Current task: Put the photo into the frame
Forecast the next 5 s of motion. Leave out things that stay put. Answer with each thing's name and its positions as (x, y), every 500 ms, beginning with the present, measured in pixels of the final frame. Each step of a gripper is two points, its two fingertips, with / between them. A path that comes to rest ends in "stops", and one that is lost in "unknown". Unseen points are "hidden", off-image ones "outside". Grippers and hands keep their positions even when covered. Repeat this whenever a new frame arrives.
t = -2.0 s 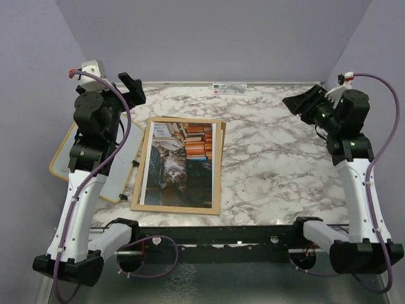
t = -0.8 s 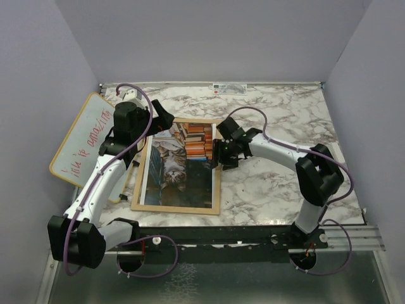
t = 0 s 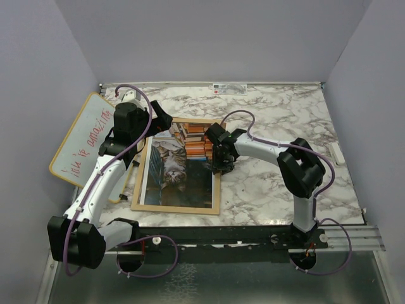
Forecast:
wooden picture frame: (180, 165) (180, 162) (184, 153) (189, 148) (192, 149) (194, 150) (196, 147) (197, 140) (199, 128) (202, 120) (202, 117)
robot's left gripper: (152, 123)/(171, 117) (152, 124)/(171, 117) (163, 126)/(180, 118) (183, 133)/(199, 125) (211, 129)/(225, 123) (236, 132)/(248, 127) (244, 131)/(247, 130) (247, 122)/(250, 121) (254, 102)/(256, 101) (258, 97)/(261, 96) (257, 85)/(259, 84)
robot's right gripper: (216, 173)/(222, 173) (219, 169)/(221, 169) (224, 159)/(226, 160) (226, 151)/(228, 152) (232, 155)/(234, 155) (236, 159)/(238, 159) (237, 159)/(239, 159) (228, 148)/(245, 151) (242, 129)/(259, 136) (234, 120)/(243, 121) (232, 121)/(233, 121)

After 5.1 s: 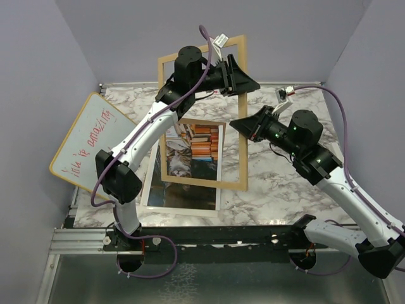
wooden picture frame: (202, 117) (225, 119) (243, 119) (270, 122) (281, 131) (281, 143) (281, 146) stops
robot's left gripper: (254, 86)/(259, 84) (231, 83)/(243, 78) (216, 88)/(229, 83) (205, 101)/(220, 98) (192, 109)/(209, 105) (181, 112)/(198, 107) (177, 116)/(195, 112) (173, 129)/(191, 125) (174, 149)/(189, 145) (173, 159)/(181, 157) (174, 158)/(180, 156)
robot's right gripper: (232, 121)/(234, 121) (248, 109)/(250, 110) (257, 112)/(259, 112) (278, 101)/(281, 101) (267, 121)/(270, 120) (246, 147)/(250, 145) (233, 147)/(244, 144) (243, 135)/(256, 135) (249, 139)/(257, 141) (224, 152)/(229, 156) (222, 166)/(226, 168)

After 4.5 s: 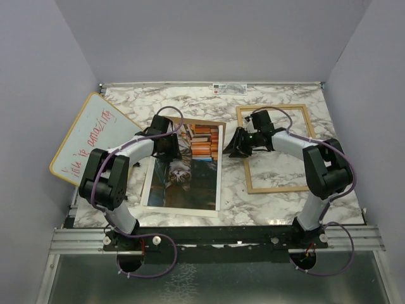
clear plastic sheet: (182, 166) (182, 166) (182, 166) (182, 166) (181, 165) (180, 164) (179, 164) (178, 165) (181, 167) (182, 165) (185, 158)
robot's left gripper: (173, 159)/(181, 158) (173, 158)/(180, 156) (174, 158)/(179, 156) (175, 157)/(179, 155) (175, 157)/(179, 155) (175, 156)/(179, 154) (176, 155)/(180, 153) (177, 154)/(181, 152) (177, 154)/(181, 152) (171, 159)/(183, 154) (161, 151)/(181, 147)
robot's right gripper: (224, 152)/(230, 155) (222, 166)/(226, 168) (219, 172)/(224, 175) (220, 174)/(222, 176) (216, 166)/(216, 166) (208, 161)/(209, 161) (206, 162)/(207, 161) (206, 167)/(207, 166) (208, 174)/(209, 174) (209, 170)/(209, 170) (209, 151)/(209, 151)

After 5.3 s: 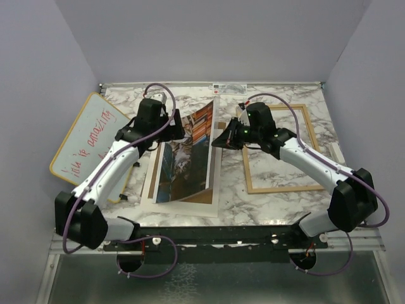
wooden picture frame: (281, 148) (281, 148) (281, 148) (281, 148) (281, 148) (281, 148) (281, 148) (281, 148) (281, 148) (279, 148) (268, 149)
cat photo: (185, 155) (185, 157) (185, 158) (185, 159) (185, 159) (184, 160) (184, 162) stops
clear plastic sheet: (187, 153) (187, 154) (188, 153) (188, 153) (189, 153) (189, 154) (192, 146) (196, 135) (193, 114) (183, 103) (182, 96)
robot's left gripper: (163, 135)/(184, 132) (205, 138)/(223, 148) (211, 138)/(231, 147) (212, 147)/(232, 154) (212, 151)/(224, 155) (215, 155)/(215, 155) (216, 147)/(216, 147) (211, 118)/(211, 118) (195, 96)/(195, 96) (194, 94)/(194, 94) (192, 93)/(192, 93)
robot's right gripper: (213, 144)/(213, 144) (214, 144)/(214, 144) (219, 139)/(219, 139) (219, 139)/(219, 139) (219, 139)/(219, 139) (218, 139)/(218, 139) (226, 123)/(234, 131) (254, 118)/(263, 126) (241, 143)/(255, 148) (236, 151)/(247, 154) (232, 155)/(235, 155)

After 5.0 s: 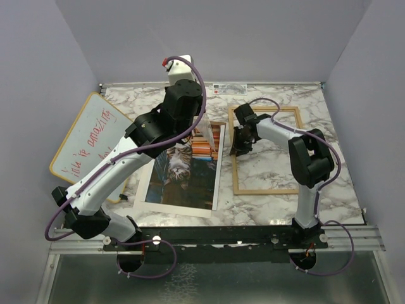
clear plastic sheet: (182, 96) (183, 95) (192, 90) (205, 76) (214, 74) (214, 78) (216, 79) (222, 89) (227, 97) (236, 117) (244, 135)
robot's left gripper: (192, 93)/(192, 93) (191, 94)/(191, 94) (203, 91)/(203, 91) (214, 56)/(214, 56) (202, 54)/(202, 54) (198, 59)/(198, 59) (205, 69)/(205, 69) (206, 78)/(206, 78) (203, 91)/(204, 91) (185, 106)/(203, 102) (184, 121)/(204, 117)
robot's right gripper: (232, 155)/(235, 155) (219, 153)/(229, 155) (235, 125)/(246, 138) (243, 107)/(239, 126) (256, 90)/(244, 104) (256, 86)/(246, 97) (254, 87)/(245, 98) (257, 82)/(247, 91) (260, 83)/(259, 84) (268, 97)/(268, 97) (263, 132)/(263, 132)

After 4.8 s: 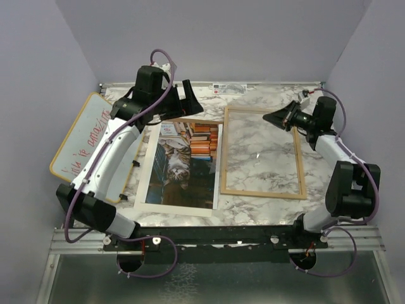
wooden picture frame: (262, 152) (262, 152) (262, 152) (262, 152) (262, 152) (262, 152) (262, 152) (262, 152) (261, 153) (259, 155) (250, 153)
clear plastic sheet: (242, 132) (246, 140) (252, 147) (258, 150) (261, 151) (262, 152) (262, 152) (262, 152) (261, 153) (259, 155) (250, 153)
robot's left gripper: (181, 113)/(202, 109) (188, 124)/(207, 121) (200, 134)/(216, 131) (212, 133)/(221, 132) (219, 133)/(224, 133) (219, 135)/(224, 135) (220, 135)/(223, 135) (220, 135)/(224, 135) (220, 134)/(228, 134) (222, 134)/(223, 134) (217, 130)/(218, 130)
robot's right gripper: (264, 117)/(264, 117) (266, 132)/(266, 132) (277, 137)/(277, 137) (281, 139)/(281, 139) (284, 141)/(284, 141) (284, 142)/(284, 142) (285, 143)/(285, 143) (281, 142)/(281, 142) (275, 144)/(280, 147) (277, 149)/(280, 151) (279, 136)/(279, 136)

